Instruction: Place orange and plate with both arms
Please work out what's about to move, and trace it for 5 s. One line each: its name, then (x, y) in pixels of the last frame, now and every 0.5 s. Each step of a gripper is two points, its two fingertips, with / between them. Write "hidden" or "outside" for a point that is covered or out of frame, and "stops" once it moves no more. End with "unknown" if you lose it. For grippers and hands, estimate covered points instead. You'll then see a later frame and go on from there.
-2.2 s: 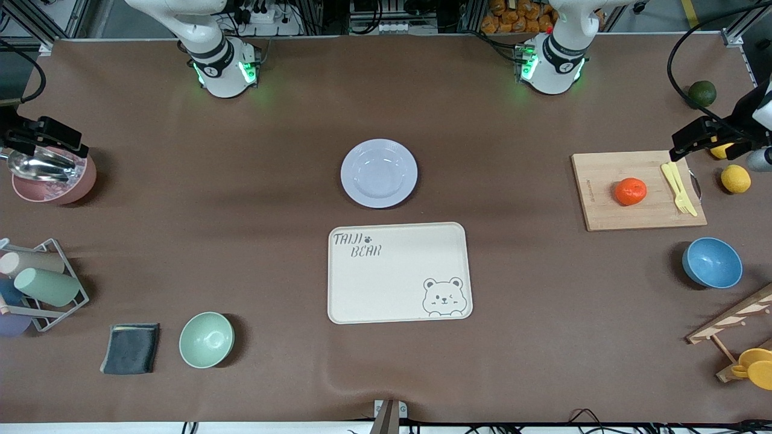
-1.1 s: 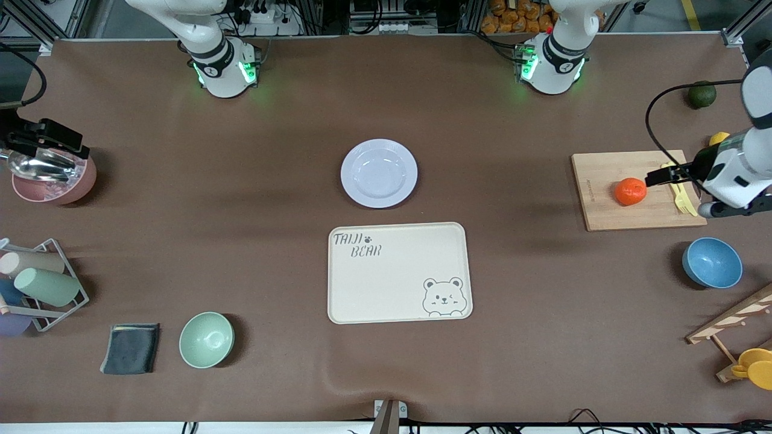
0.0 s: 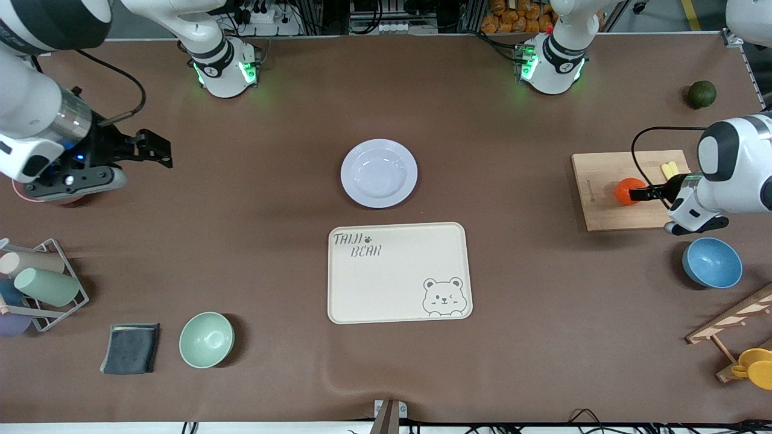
orange: (631, 190) (631, 190) (631, 190) (629, 193) (625, 197) (537, 187) (480, 181) hidden hidden (380, 170) (380, 170)
robot's left gripper: (632, 193)/(665, 187) (625, 195)/(656, 189) (619, 195)/(649, 189) (618, 196)/(640, 191) (615, 202)/(637, 199) (537, 200)/(562, 195) (425, 184)/(447, 174) (375, 175)/(395, 165) (369, 175)/(389, 165) (375, 188)/(402, 173) (448, 217)/(477, 194)
robot's right gripper: (123, 173)/(169, 164) (148, 184)/(192, 173) (154, 188)/(197, 176) (170, 201)/(211, 190) (176, 200)/(218, 187) (181, 200)/(222, 187) (191, 201)/(232, 188) (207, 204)/(245, 191) (211, 203)/(250, 193) (235, 202)/(271, 197) (260, 193)/(291, 193)

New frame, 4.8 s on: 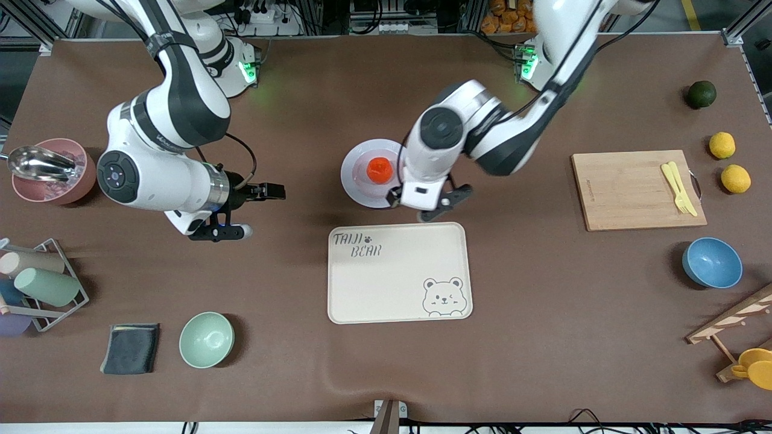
orange: (380, 170) (380, 170) (380, 170) (380, 170) (380, 170) (380, 170) (380, 170) (381, 170) (384, 174) (389, 188) (391, 193)
white round plate: (379, 174) (379, 174) (379, 174) (379, 174) (379, 174) (379, 174) (379, 174) (380, 174) (386, 175) (393, 178) (397, 180)
robot's left gripper: (401, 201)/(430, 183) (501, 216)/(535, 193) (592, 192)/(638, 181) (631, 169)/(680, 165) (630, 160)/(678, 156) (639, 161)/(688, 157) (644, 161)/(693, 157) (641, 161)/(690, 157) stops
robot's right gripper: (250, 197)/(284, 195) (267, 188)/(296, 190) (280, 182)/(305, 188) (298, 180)/(317, 184) (317, 179)/(332, 184) (325, 179)/(341, 183) (336, 176)/(351, 181) (346, 176)/(360, 180) (363, 176)/(372, 178) (369, 179)/(371, 179) (376, 181)/(378, 181)

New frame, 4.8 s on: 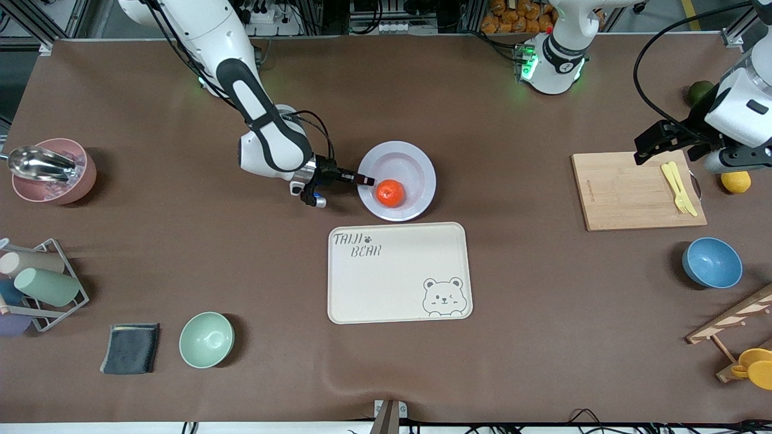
orange: (390, 193) (392, 193) (392, 193) (380, 218) (388, 237) (396, 257) (403, 270) stops
white round plate: (397, 181) (398, 180) (398, 181) (386, 206) (394, 226) (403, 246) (411, 260) (416, 262) (413, 263) stops
robot's left gripper: (639, 161)/(688, 157) (638, 161)/(687, 157) (638, 161)/(687, 157) (641, 161)/(690, 157) (651, 163)/(700, 159) (649, 165)/(698, 161) stops
robot's right gripper: (373, 181)/(375, 181) (374, 184)/(376, 183) (373, 187)/(375, 186) (361, 212)/(363, 211) (364, 235)/(366, 235) (373, 256)/(375, 255) (385, 262)/(387, 262) (390, 264)/(393, 264) (386, 266)/(399, 262) (376, 270)/(395, 266) (372, 272)/(392, 268)

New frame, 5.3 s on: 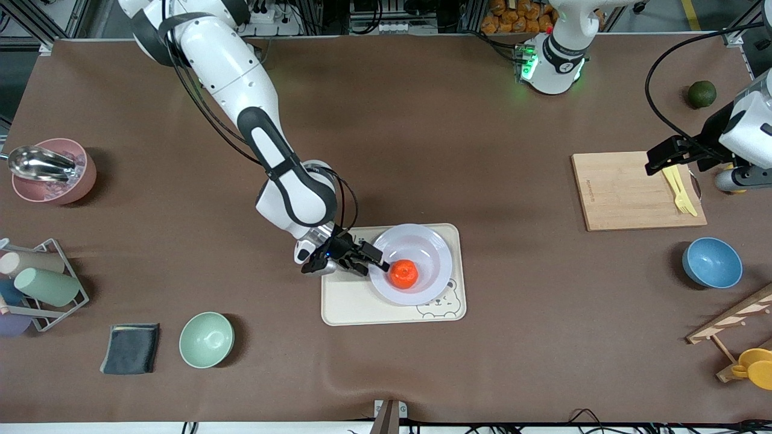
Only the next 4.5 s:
robot's left gripper: (650, 171)/(697, 167) (648, 175)/(695, 171) (648, 175)/(695, 171) (648, 175)/(695, 171) (648, 176)/(695, 172) (651, 177)/(697, 173) (650, 178)/(696, 173) (652, 173)/(699, 168) (655, 159)/(704, 154) (655, 146)/(705, 142)
robot's right gripper: (369, 273)/(389, 269) (364, 273)/(384, 268) (349, 278)/(372, 270) (322, 279)/(345, 267) (269, 270)/(288, 252) (197, 242)/(219, 220) (112, 205)/(144, 185) (71, 190)/(114, 185) (43, 170)/(92, 170) (19, 159)/(70, 161)

